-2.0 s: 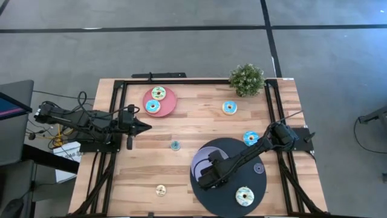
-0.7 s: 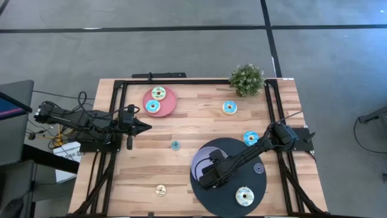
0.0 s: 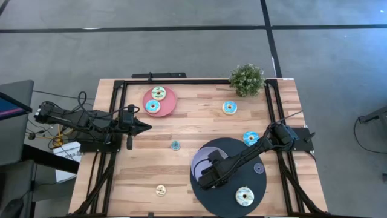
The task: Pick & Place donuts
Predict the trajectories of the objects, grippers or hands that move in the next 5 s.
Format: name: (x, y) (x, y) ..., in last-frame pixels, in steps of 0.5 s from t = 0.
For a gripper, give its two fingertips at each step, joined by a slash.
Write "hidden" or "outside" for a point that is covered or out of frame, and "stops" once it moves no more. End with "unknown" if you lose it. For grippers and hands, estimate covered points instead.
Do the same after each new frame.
robot's left gripper: (152, 127)/(152, 127) (152, 127)/(152, 127) (152, 127)/(152, 127) (152, 127)/(152, 127) (152, 128)/(152, 128) (154, 130)/(154, 130) (164, 137)/(164, 137) (177, 128)/(177, 128) (202, 103)/(203, 107) (218, 99)/(222, 110) (223, 97)/(230, 106)
robot's right gripper: (217, 168)/(225, 164) (217, 170)/(225, 165) (217, 169)/(226, 163) (217, 169)/(229, 163) (221, 186)/(234, 180) (242, 196)/(255, 192) (245, 197)/(258, 192) (240, 173)/(251, 169) (245, 152)/(257, 151) (244, 148)/(256, 147) (244, 149)/(256, 146)

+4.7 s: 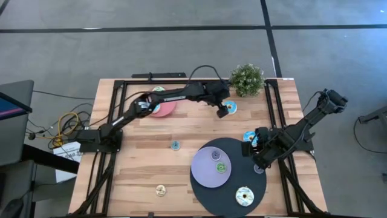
blue frosted donut: (229, 108) (229, 108) (231, 107) (232, 107) (230, 108) (221, 110) (218, 111) stops
robot's left gripper: (221, 99)/(227, 109) (223, 95)/(230, 104) (222, 103)/(230, 110) (226, 104)/(231, 109) (226, 109)/(228, 110) (215, 107)/(216, 108) (209, 103)/(209, 103) (212, 103)/(217, 108) stops
robot's right gripper: (244, 148)/(256, 147) (247, 148)/(258, 145) (250, 147)/(262, 144) (250, 147)/(262, 144) (250, 147)/(262, 144) (251, 143)/(262, 139) (253, 137)/(265, 133) stops

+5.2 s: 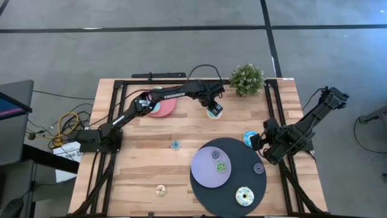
blue frosted donut: (215, 112) (215, 112) (214, 113) (215, 115) (214, 114) (204, 110) (189, 104) (179, 103) (171, 103) stops
robot's left gripper: (210, 104)/(212, 107) (209, 104)/(212, 106) (209, 106)/(215, 112) (211, 108)/(215, 114) (212, 112)/(215, 115) (204, 107)/(206, 109) (187, 102)/(190, 104) (175, 100)/(177, 102) (167, 100)/(170, 102) stops
robot's right gripper: (253, 137)/(264, 133) (253, 137)/(264, 133) (252, 138)/(263, 134) (252, 138)/(263, 134) (252, 137)/(263, 134) (252, 137)/(263, 133) (250, 138)/(261, 135) (247, 133)/(259, 131) (244, 131)/(256, 129) stops

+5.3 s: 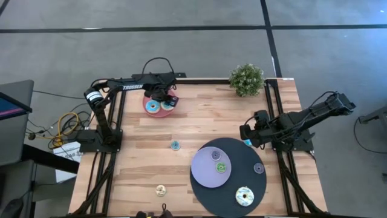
robot's left gripper: (162, 101)/(168, 103) (160, 101)/(167, 103) (164, 86)/(172, 90) (194, 91)/(194, 92) (207, 120)/(207, 121) (193, 140)/(193, 140) (160, 144)/(160, 144) (151, 144)/(151, 144) (152, 139)/(152, 139) stops
robot's right gripper: (242, 129)/(254, 127) (242, 130)/(253, 127) (241, 130)/(252, 127) (238, 130)/(249, 127) (238, 130)/(249, 127) (236, 131)/(246, 126) (233, 146)/(245, 143) (246, 171)/(259, 169) (253, 167)/(266, 166) (251, 168)/(264, 167) (253, 168)/(263, 167)

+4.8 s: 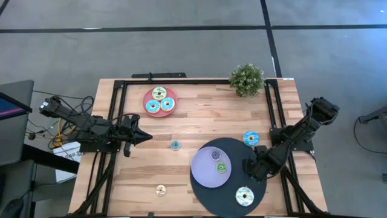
robot's left gripper: (153, 137)/(153, 137) (153, 137)/(153, 137) (153, 137)/(153, 137) (153, 137)/(153, 137) (152, 139)/(152, 139) (152, 142)/(152, 142) (151, 145)/(151, 145) (150, 146)/(150, 146) (150, 146)/(150, 146) (152, 141)/(152, 141) (154, 129)/(154, 133)
robot's right gripper: (252, 168)/(262, 168) (255, 166)/(265, 166) (254, 169)/(264, 168) (255, 169)/(263, 168) (228, 162)/(234, 161) (203, 161)/(208, 159) (199, 162)/(206, 160) (202, 160)/(210, 157) (202, 159)/(211, 155) (219, 162)/(226, 155) (235, 162)/(243, 157)

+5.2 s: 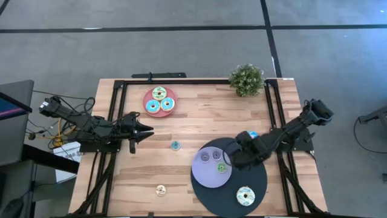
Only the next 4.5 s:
blue sprinkled donut: (251, 139) (251, 139) (251, 139) (251, 139) (250, 139) (227, 125) (203, 115) (179, 106) (165, 99) (164, 98)
robot's left gripper: (154, 129)/(154, 132) (154, 128)/(154, 132) (153, 125)/(154, 129) (153, 122)/(154, 126) (153, 122)/(154, 126) (151, 118)/(153, 122) (151, 116)/(152, 120) stops
robot's right gripper: (241, 153)/(249, 148) (250, 137)/(257, 132) (252, 136)/(259, 131) (251, 137)/(257, 132) (249, 139)/(253, 135) (225, 124)/(229, 123) (187, 106)/(190, 104) (166, 103)/(169, 100) (166, 98)/(171, 95) (166, 100)/(171, 96)

